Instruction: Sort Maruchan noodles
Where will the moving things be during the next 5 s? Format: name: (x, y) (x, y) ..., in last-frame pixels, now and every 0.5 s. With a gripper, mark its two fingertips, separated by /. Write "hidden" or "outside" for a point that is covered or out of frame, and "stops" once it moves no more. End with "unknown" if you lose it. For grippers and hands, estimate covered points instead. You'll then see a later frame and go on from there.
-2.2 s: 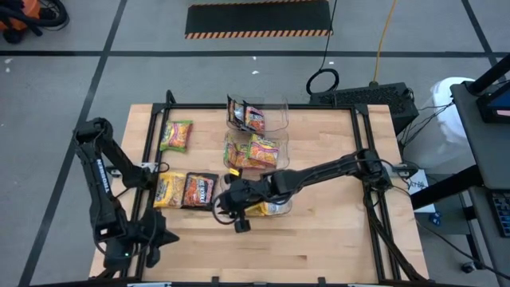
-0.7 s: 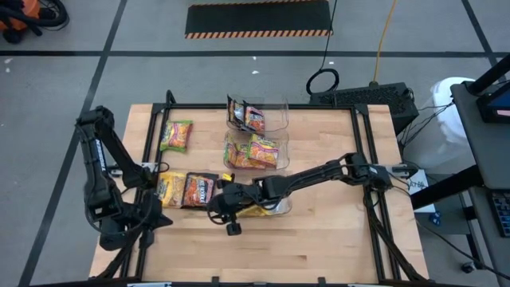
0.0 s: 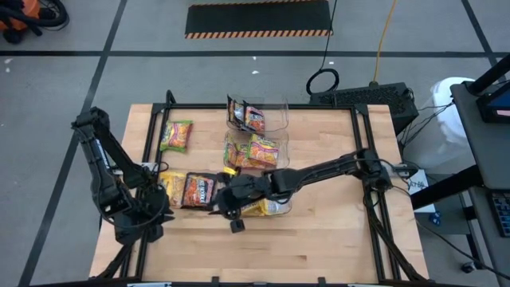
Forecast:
yellow noodle packet: (170, 190) (170, 190) (170, 190) (170, 190) (170, 190) (169, 190) (169, 191) (169, 192) (169, 192) (171, 195) (174, 199)
robot's left gripper: (173, 214)/(174, 220) (176, 214)/(177, 219) (175, 213)/(175, 218) (173, 207)/(173, 212) (173, 206)/(173, 210) (175, 208)/(176, 213) (175, 209)/(175, 211) (175, 210)/(175, 210) (172, 209)/(172, 209) (166, 199)/(166, 199) (171, 197)/(171, 197)
robot's right gripper: (209, 212)/(207, 206) (225, 187)/(225, 180) (235, 181)/(234, 175) (239, 183)/(238, 176) (239, 183)/(238, 176) (239, 183)/(238, 176) (238, 183)/(238, 176) (238, 183)/(238, 176) (241, 181)/(240, 174) (253, 172)/(253, 165) (274, 169)/(272, 162)

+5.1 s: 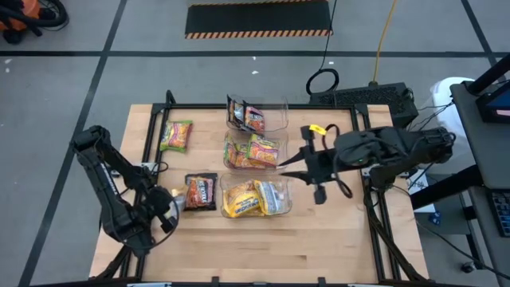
yellow noodle packet: (175, 200) (190, 201) (198, 188) (220, 183) (243, 179) (262, 180) (276, 187) stops
robot's left gripper: (173, 196)/(173, 196) (180, 196)/(180, 196) (192, 184)/(192, 184) (214, 170)/(214, 170) (239, 162)/(239, 162) (266, 174)/(266, 174) (274, 180)/(274, 180) (273, 173)/(273, 173) (280, 182)/(280, 182) (278, 182)/(278, 182) (276, 194)/(276, 194)
robot's right gripper: (280, 170)/(279, 163) (300, 168)/(299, 160) (312, 167)/(310, 160) (319, 165)/(318, 158) (323, 160)/(321, 153) stops

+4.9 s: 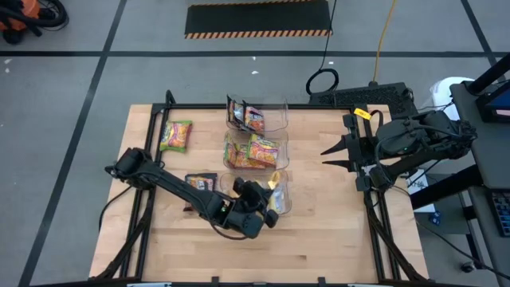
robot's left gripper: (274, 189)/(274, 189) (278, 199)/(278, 199) (280, 200)/(281, 201) (281, 198)/(282, 199) (279, 196)/(280, 197) (271, 198)/(272, 199) (234, 186)/(235, 188) (199, 182)/(200, 184) (191, 187)/(191, 189) (185, 188)/(185, 189) (183, 192)/(183, 194)
robot's right gripper: (323, 160)/(321, 153) (322, 160)/(321, 153) (323, 160)/(321, 153) (323, 160)/(321, 153) (323, 160)/(321, 153) (322, 160)/(321, 153) (319, 161)/(317, 154) (320, 160)/(319, 153) (336, 160)/(335, 153) (333, 165)/(332, 158) (327, 165)/(326, 158)

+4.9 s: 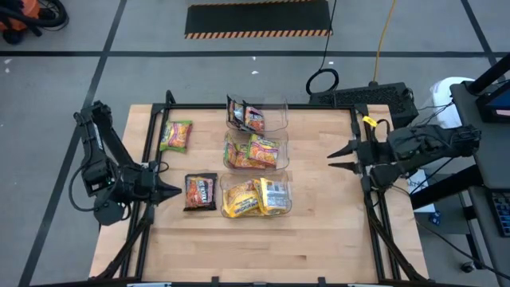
robot's left gripper: (183, 192)/(183, 193) (183, 192)/(183, 194) (183, 193)/(183, 195) (183, 193)/(183, 195) (185, 190)/(185, 192) (187, 192)/(187, 193) (189, 219)/(190, 220) (189, 218)/(190, 219) (192, 220)/(193, 221) (194, 212)/(194, 213) (195, 214)/(196, 215)
robot's right gripper: (327, 166)/(327, 160) (325, 158)/(324, 152) (318, 161)/(317, 154) (318, 162)/(317, 155) (325, 162)/(325, 156) stops

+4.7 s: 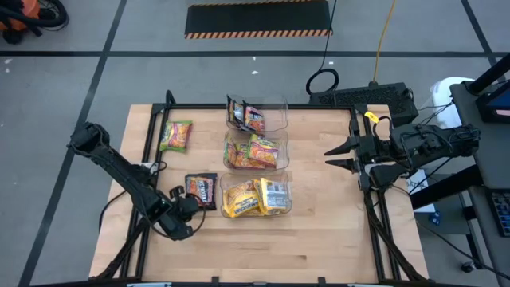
robot's left gripper: (195, 213)/(195, 214) (195, 214)/(196, 216) (193, 212)/(193, 216) (189, 215)/(189, 219) (191, 209)/(191, 213) (190, 208)/(190, 212) (191, 207)/(191, 211) (191, 206)/(191, 210) (186, 199)/(187, 203) (184, 195)/(185, 199) (188, 200)/(189, 203)

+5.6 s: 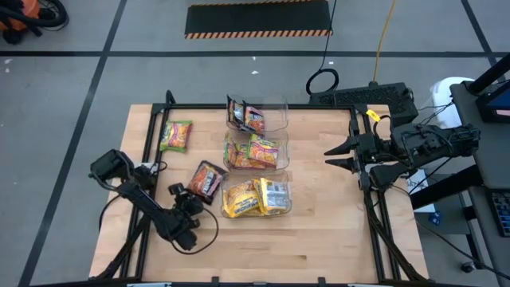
robot's left gripper: (192, 193)/(194, 197) (199, 199)/(201, 202) (199, 199)/(200, 202) (194, 195)/(194, 198) (192, 187)/(193, 190) (193, 190)/(193, 194) (190, 190)/(190, 193) (190, 193)/(190, 196) (187, 195)/(186, 198) (192, 202)/(193, 205) (196, 210)/(199, 211)

